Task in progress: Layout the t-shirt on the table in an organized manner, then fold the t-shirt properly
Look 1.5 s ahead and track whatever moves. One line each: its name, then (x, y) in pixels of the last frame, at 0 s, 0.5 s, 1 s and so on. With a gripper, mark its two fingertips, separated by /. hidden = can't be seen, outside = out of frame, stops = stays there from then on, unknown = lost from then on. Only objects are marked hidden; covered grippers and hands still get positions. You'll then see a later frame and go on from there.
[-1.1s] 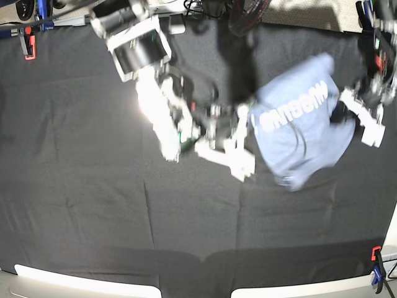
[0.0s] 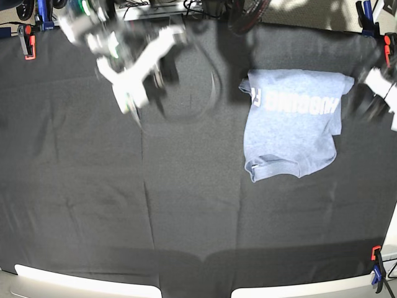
robot's left gripper: (369, 114)/(369, 114) (366, 29)/(366, 29) outside outside
robot's right gripper: (176, 80)/(176, 80) (170, 1)/(170, 1) outside outside

